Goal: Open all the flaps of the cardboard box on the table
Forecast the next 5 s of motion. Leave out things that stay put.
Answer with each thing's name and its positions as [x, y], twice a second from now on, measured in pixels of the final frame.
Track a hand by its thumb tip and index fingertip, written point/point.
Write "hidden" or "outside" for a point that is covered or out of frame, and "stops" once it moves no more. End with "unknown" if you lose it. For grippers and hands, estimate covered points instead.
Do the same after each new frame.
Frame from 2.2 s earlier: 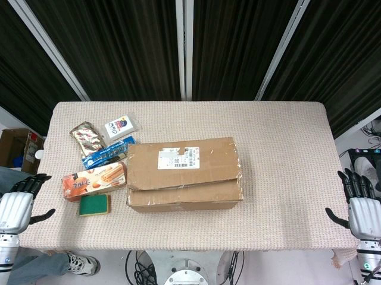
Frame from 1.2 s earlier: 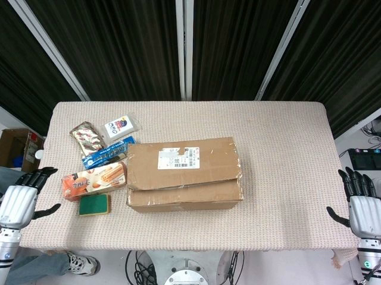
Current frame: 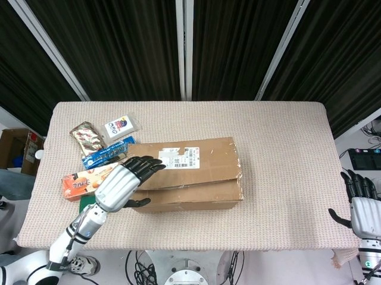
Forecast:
left hand: [150, 200]/[166, 166] [161, 196]/[178, 164] [161, 188]/[177, 156] [157, 174]/[174, 142] [161, 144]/[172, 110] [156, 126]/[161, 91] [132, 126]/[133, 90] [82, 156]/[79, 119] [52, 187]/[44, 150] [48, 194]/[40, 159] [48, 191]/[41, 159]
right hand: [329, 209]/[341, 172] [332, 210]/[345, 173] [333, 209]/[345, 173] [330, 208]/[342, 172] [329, 207]/[340, 172] [329, 205]/[340, 169] [324, 196]/[332, 161] [300, 176]/[298, 144] [258, 157]/[245, 132] [217, 151]/[206, 137] [202, 153]/[194, 144]

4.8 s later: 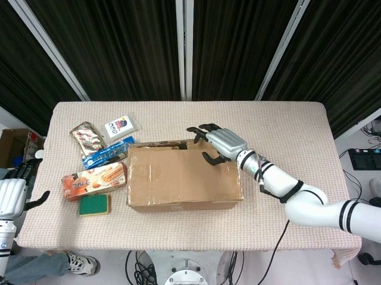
brown cardboard box: [185, 175] [185, 175] [184, 175] [183, 175] [184, 179] [185, 184] stops
left hand: [49, 192]/[42, 159] [46, 190]/[39, 158] [46, 190]/[39, 158] [49, 189]/[42, 157] [52, 189]/[46, 156] [50, 192]/[43, 159] [46, 193]/[39, 160] [43, 192]/[35, 159] [42, 193]/[33, 160] [44, 193]/[35, 160] [46, 191]/[37, 158]
right hand: [203, 153]/[195, 142] [200, 153]/[193, 147] [197, 152]/[192, 147] [199, 164]/[192, 163] [206, 205]/[198, 209] [214, 211]/[196, 206] [210, 186]/[176, 160] [186, 179]/[157, 163] [189, 183]/[167, 171] [194, 183]/[179, 174] [201, 180]/[189, 171]

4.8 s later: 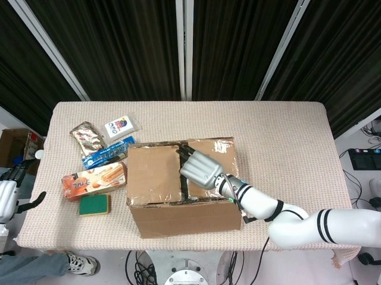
left hand: [45, 192]/[36, 160] [46, 189]/[38, 156] [55, 187]/[49, 154] [63, 185]/[59, 152] [64, 184]/[59, 151] [97, 180]/[104, 149] [166, 191]/[188, 177] [192, 189]/[209, 180] [183, 184]/[194, 177] [175, 180]/[183, 173] [165, 175]/[174, 165]
right hand: [196, 182]/[184, 174] [209, 177]/[197, 167] [244, 173]/[230, 167] [277, 167]/[262, 166] [295, 161]/[276, 159] [325, 155]/[305, 133] [351, 150]/[347, 117] [370, 151]/[361, 114] [372, 148]/[361, 111] [371, 145]/[359, 109] [368, 144]/[354, 109]

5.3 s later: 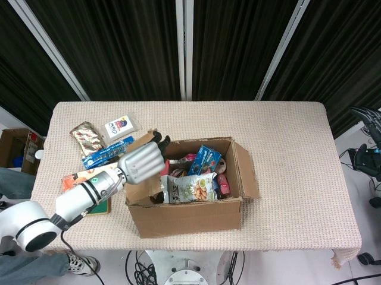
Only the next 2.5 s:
left hand: [156, 169]/[166, 159] [131, 165]/[141, 154] [112, 166]/[123, 153] [93, 169]/[105, 154] [62, 170]/[76, 150] [41, 188]/[42, 160]
right hand: [364, 144]/[351, 109] [361, 143]/[346, 106] [353, 141]/[338, 105] [346, 141]/[330, 106] [346, 144]/[330, 109] [355, 168]/[347, 135]

